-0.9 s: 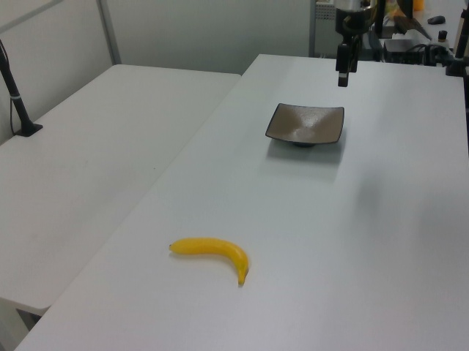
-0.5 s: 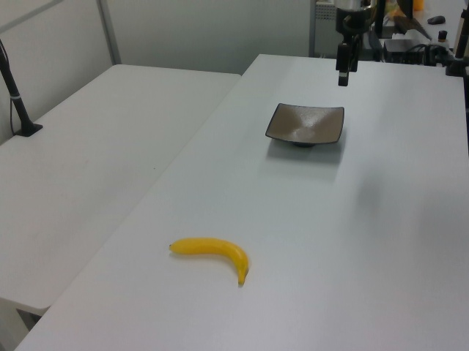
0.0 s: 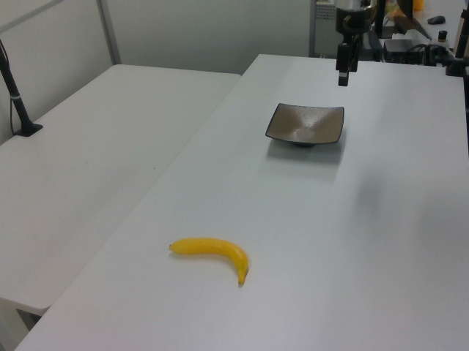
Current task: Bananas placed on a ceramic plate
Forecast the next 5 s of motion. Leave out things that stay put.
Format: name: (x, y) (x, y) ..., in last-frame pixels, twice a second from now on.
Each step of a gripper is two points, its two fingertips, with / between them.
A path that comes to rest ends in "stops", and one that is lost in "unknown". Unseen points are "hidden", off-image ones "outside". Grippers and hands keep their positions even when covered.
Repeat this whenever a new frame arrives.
gripper: (352, 72)/(343, 86) (352, 72)/(343, 86) (352, 72)/(343, 86) (352, 73)/(343, 86) (345, 77)/(336, 90) (322, 98)/(309, 111) (283, 132)/(264, 143) (262, 165)/(243, 176) (242, 195)/(221, 207) (237, 235)/(216, 252) (228, 251)/(218, 261)

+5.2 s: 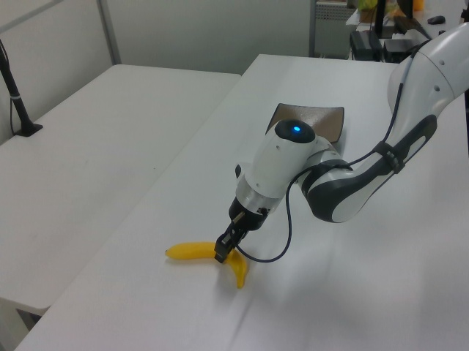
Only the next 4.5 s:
yellow banana: (213, 255) (215, 229) (231, 191) (260, 146) (281, 109) (293, 98) (303, 109) (313, 124) stops
gripper: (226, 253)/(219, 260) (220, 229)/(213, 235) (245, 188)/(240, 195) (275, 143)/(272, 150) (291, 101)/(289, 108) (302, 91)/(300, 97) (315, 91)/(311, 98) (314, 88)/(307, 105) (309, 91)/(296, 106) (312, 81)/(296, 93)

